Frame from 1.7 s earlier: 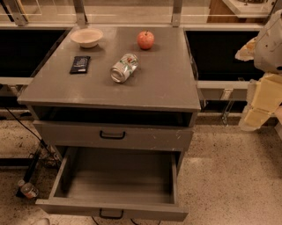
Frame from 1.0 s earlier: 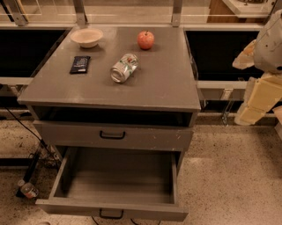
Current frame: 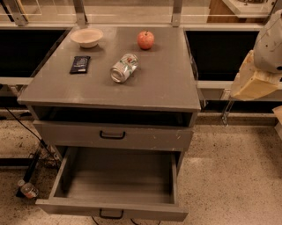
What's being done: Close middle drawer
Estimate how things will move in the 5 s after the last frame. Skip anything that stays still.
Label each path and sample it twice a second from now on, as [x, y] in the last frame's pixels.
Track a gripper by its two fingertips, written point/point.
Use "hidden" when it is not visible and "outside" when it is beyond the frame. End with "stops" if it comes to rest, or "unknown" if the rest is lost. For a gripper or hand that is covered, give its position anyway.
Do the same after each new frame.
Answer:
robot gripper: [232, 92]/[233, 96] [233, 106]/[234, 110] [234, 139]/[235, 143] [233, 167]/[235, 172] [233, 184]/[234, 189] [231, 204]/[232, 209] [226, 216]/[228, 219] [219, 223]/[221, 223] [198, 221]/[200, 223] [200, 222]/[202, 223] [200, 223]/[202, 223]

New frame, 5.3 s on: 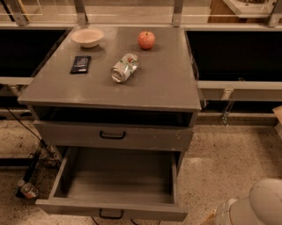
robot gripper: [199, 223]/[201, 223] [199, 223]/[201, 223] [199, 223]/[201, 223] [195, 223]/[197, 223] [194, 223]/[196, 223] [193, 223]/[195, 223] [189, 223]/[191, 223] [182, 223]/[185, 223] [180, 223]/[182, 223] [175, 223]/[177, 223] [170, 223]/[171, 223]

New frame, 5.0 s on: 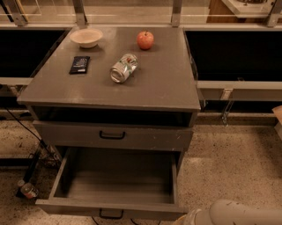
grey drawer with black handle: [115, 185] [115, 185] [115, 183] [115, 180] [116, 175] [116, 175] [116, 175] [116, 173] [117, 171] [117, 168] [118, 164]
robot gripper: [170, 223]/[171, 223] [169, 223]/[171, 223] [166, 220]/[167, 222] [161, 214]/[162, 217] [157, 206]/[158, 209] [157, 205]/[158, 208] [155, 202]/[156, 205] [154, 196]/[155, 199] [153, 191]/[154, 194] [149, 184]/[150, 187] [144, 177]/[145, 180]

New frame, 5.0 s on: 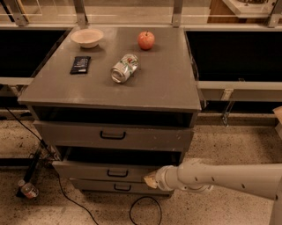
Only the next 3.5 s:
robot gripper: [144, 177]/[145, 180] [143, 175]/[144, 178] [141, 169]/[142, 172] [141, 168]/[142, 171] [141, 166]/[142, 169] [144, 169]/[145, 173] [153, 177]/[154, 180] [177, 197]/[178, 200]

